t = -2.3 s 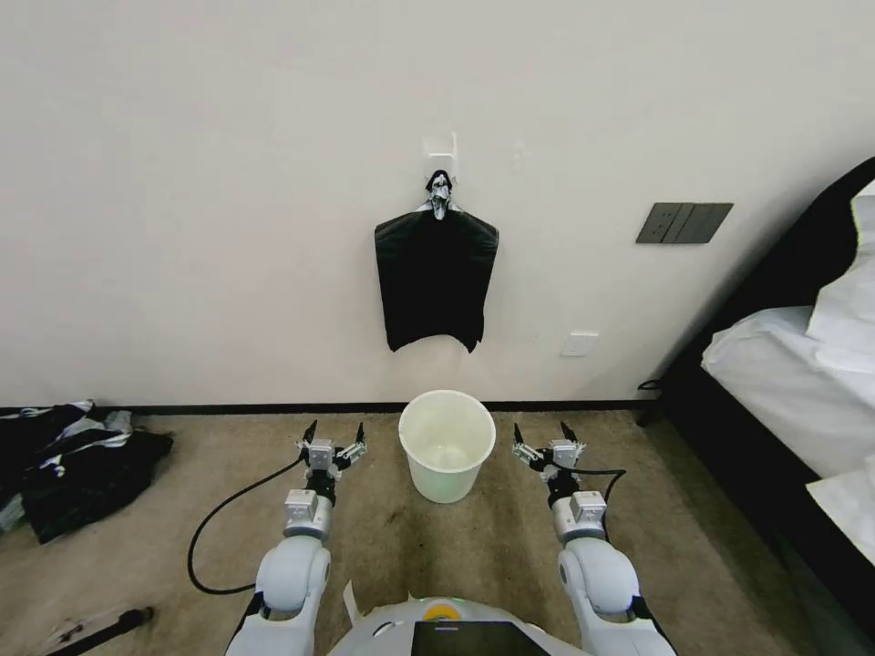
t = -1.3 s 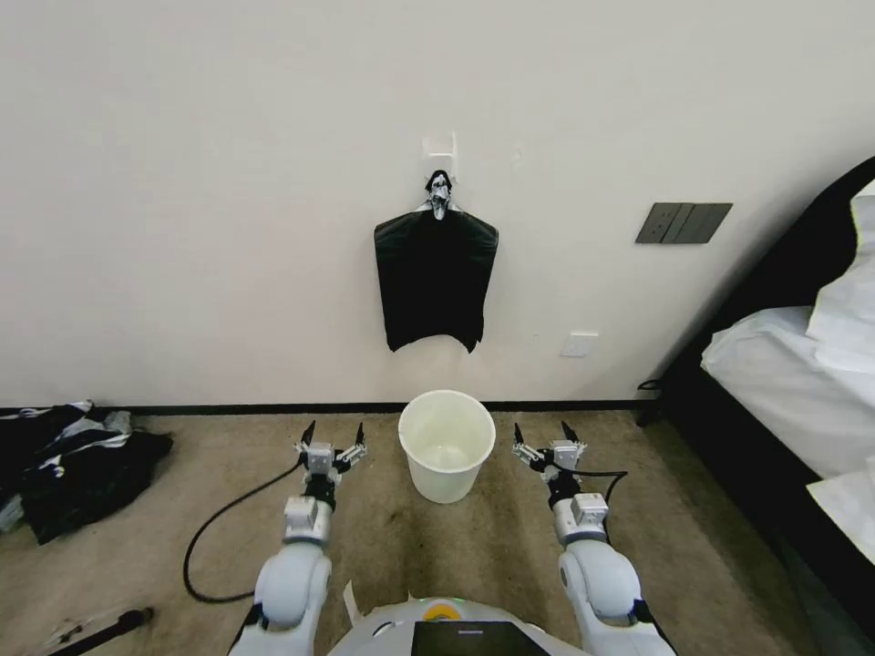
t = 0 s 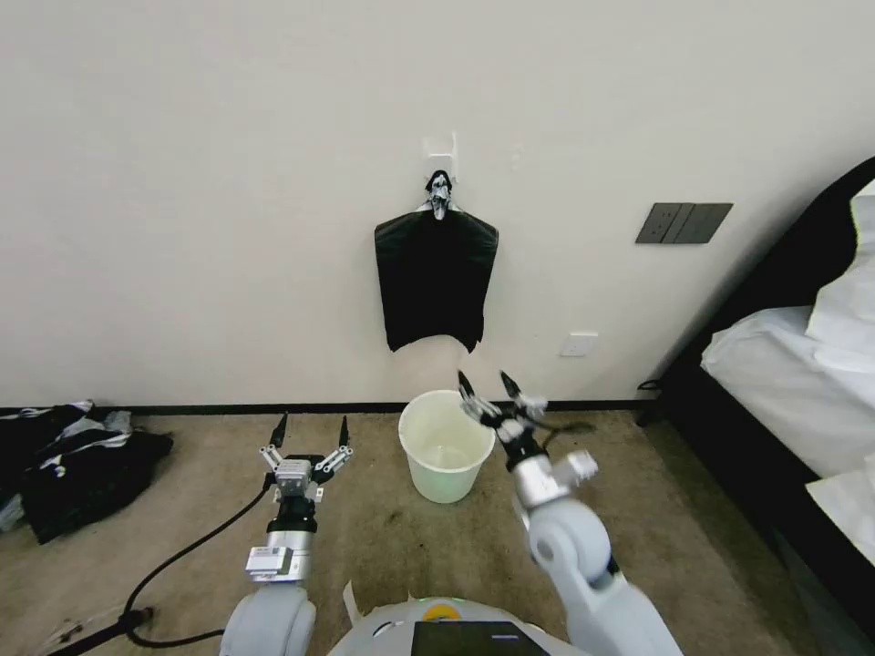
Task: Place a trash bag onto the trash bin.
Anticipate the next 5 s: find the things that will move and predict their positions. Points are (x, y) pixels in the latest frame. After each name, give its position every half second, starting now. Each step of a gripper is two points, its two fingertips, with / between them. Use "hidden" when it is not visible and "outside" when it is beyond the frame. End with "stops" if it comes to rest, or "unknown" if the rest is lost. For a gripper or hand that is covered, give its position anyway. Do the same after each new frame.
robot's left gripper: (287, 416)/(345, 417) (280, 421)/(339, 421) (277, 424)/(337, 422) (275, 425)/(336, 422) (274, 423)/(335, 421) (272, 423)/(333, 420) (271, 422)/(333, 419) (266, 419)/(328, 416) (266, 420)/(328, 416) (268, 419)/(330, 416) (275, 418)/(336, 415)
robot's right gripper: (499, 370)/(459, 369) (454, 312)/(429, 294) (444, 251)/(431, 215) (439, 228)/(428, 188) (443, 209)/(433, 167) (438, 203)/(427, 161) (434, 190)/(429, 168) (436, 192)/(432, 177) (436, 189)/(436, 188) (438, 211)/(437, 211) (433, 255)/(433, 255)

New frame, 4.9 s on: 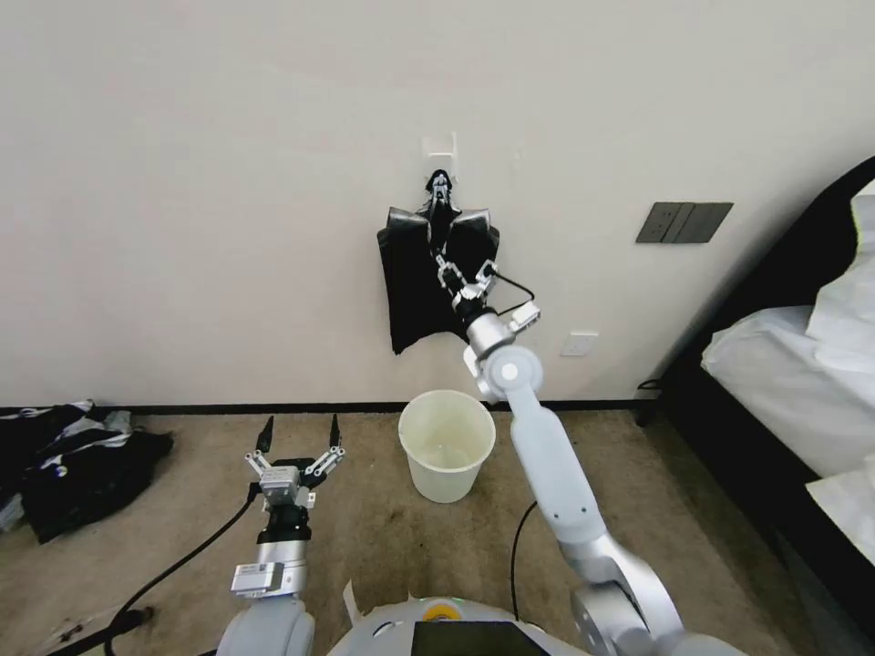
black trash bag: (437, 272) (439, 275) (438, 281) (441, 286) stops
robot's left gripper: (273, 418)/(334, 415) (277, 416)/(338, 413) (285, 413)/(345, 412) (292, 409)/(352, 411) (299, 407)/(358, 409) (295, 405)/(354, 407) (300, 399)/(359, 402) (346, 318)/(404, 345) (405, 272)/(454, 312) (423, 261)/(464, 303) (439, 278)/(459, 298)
robot's right gripper: (434, 246)/(434, 246) (426, 286)/(426, 285) (433, 328)/(432, 328) (438, 356)/(438, 356) (441, 372)/(440, 372) (442, 381)/(441, 381) (444, 378)/(444, 378) (448, 357)/(447, 357) (450, 353)/(450, 353) (455, 351)/(455, 351) (460, 349)/(460, 349)

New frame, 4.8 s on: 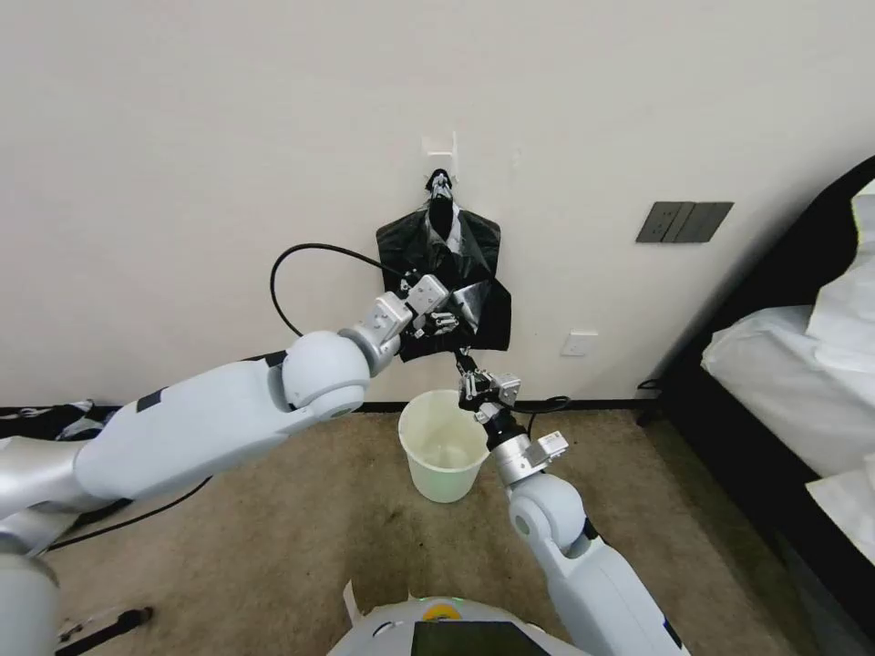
robot's left gripper: (434, 274)/(464, 303) (440, 281)/(447, 287) (435, 276)/(436, 276) (416, 247)/(416, 247) (406, 257)/(407, 257) (412, 254)/(412, 254) (415, 254)/(415, 254) (417, 256)/(417, 256) (417, 254)/(418, 254) (416, 255)/(416, 255) (405, 263)/(406, 264)
robot's right gripper: (458, 349)/(457, 349) (461, 348)/(461, 348) (461, 346)/(461, 346) (499, 339)/(476, 342) (523, 307)/(474, 324) (488, 272)/(444, 311) (482, 275)/(444, 317) (477, 259)/(443, 303) (471, 255)/(450, 290) (468, 276)/(462, 286) (477, 271)/(476, 271)

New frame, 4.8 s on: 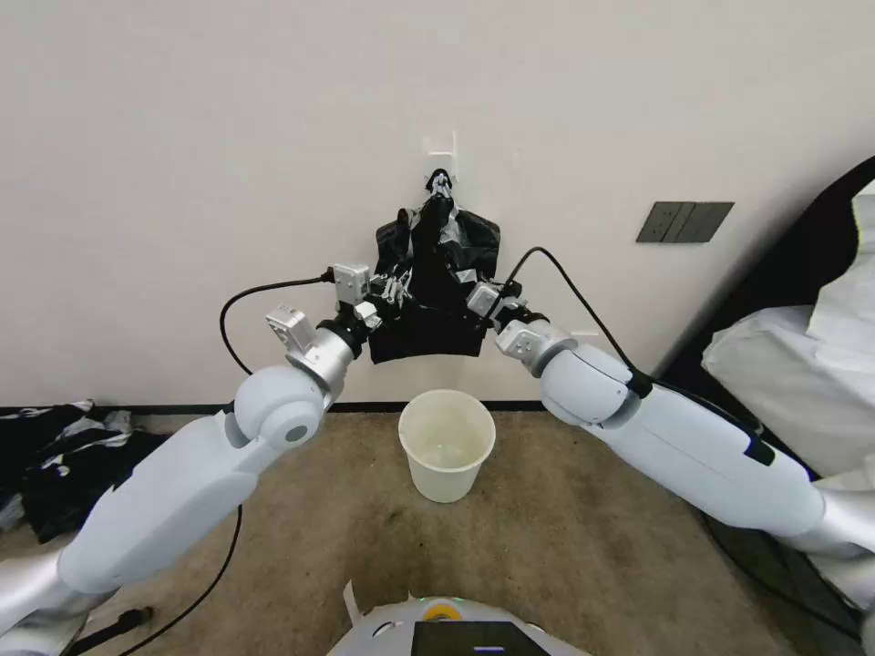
black trash bag: (431, 286) (435, 291) (439, 302) (442, 316) (442, 335) (443, 355) (450, 369) (449, 396) (448, 419) (448, 430) (447, 442)
robot's left gripper: (410, 259)/(411, 259) (399, 277)/(399, 277) (391, 300)/(392, 300) (392, 307)/(393, 307) (399, 303)/(399, 303) (417, 296)/(418, 296) (415, 319)/(415, 319) (418, 363)/(419, 363) (411, 405)/(412, 405) (411, 437)/(412, 437) (406, 455)/(406, 455)
robot's right gripper: (471, 273)/(471, 274) (477, 287)/(476, 287) (495, 300)/(494, 300) (493, 325)/(493, 325) (489, 347)/(489, 347) (502, 342)/(502, 342) (489, 363)/(488, 363) (493, 395)/(493, 395) (483, 436)/(483, 436) (496, 455)/(496, 455) (493, 468)/(492, 468)

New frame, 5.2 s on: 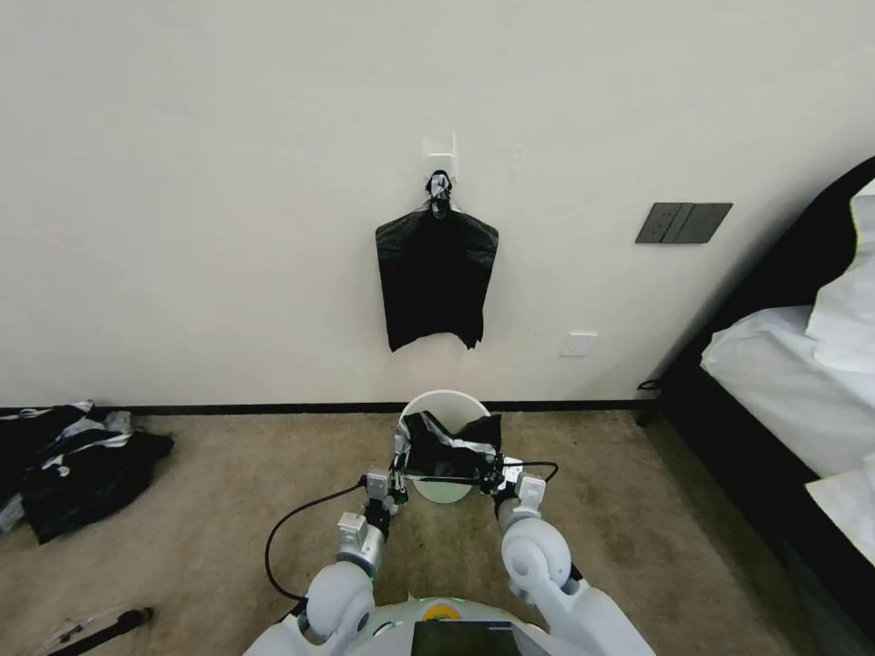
robot's left gripper: (404, 453)/(404, 453) (406, 450)/(406, 450) (406, 447)/(406, 448) (385, 462)/(404, 466) (362, 462)/(404, 471) (317, 435)/(367, 438) (301, 431)/(354, 436) (287, 443)/(345, 446) (298, 444)/(356, 449) (292, 449)/(351, 453) (289, 449)/(349, 452)
robot's right gripper: (490, 468)/(490, 468) (489, 466)/(489, 466) (489, 468)/(485, 467) (501, 479)/(476, 475) (517, 485)/(475, 480) (521, 413)/(478, 422) (494, 384)/(464, 399) (476, 379)/(453, 398) (472, 391)/(453, 411) (464, 393)/(452, 405) (457, 403)/(455, 405)

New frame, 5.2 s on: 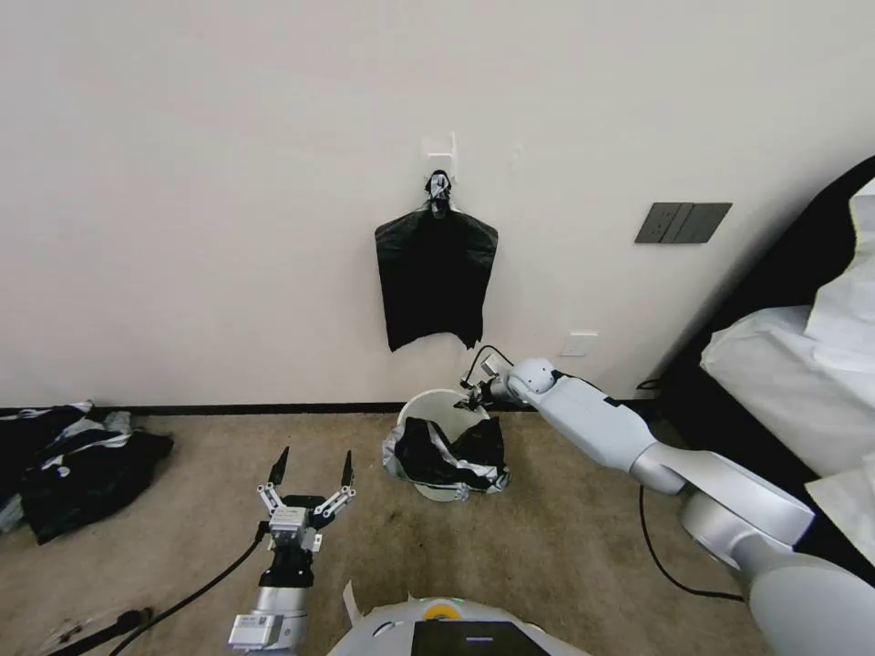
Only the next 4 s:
black trash bag: (444, 455) (447, 453) (454, 451) (454, 449) (442, 447) (438, 462) (435, 477) (432, 489) (432, 489)
white trash bin: (443, 443) (449, 435) (463, 432) (470, 432) (461, 436) (456, 451) (451, 465) (447, 477) (446, 477)
robot's left gripper: (289, 449)/(349, 452) (284, 447)/(344, 448) (287, 443)/(346, 443) (287, 432)/(344, 431) (276, 435)/(333, 432) (275, 436)/(331, 432) (277, 438)/(333, 433) (277, 438)/(333, 433) (268, 438)/(324, 432)
robot's right gripper: (456, 404)/(455, 405) (466, 398)/(466, 399) (493, 398)/(492, 398) (510, 415)/(509, 415) (506, 434)/(505, 434) (500, 460)/(499, 460) (501, 470)/(494, 467) (531, 438)/(501, 431) (463, 446)/(422, 462)

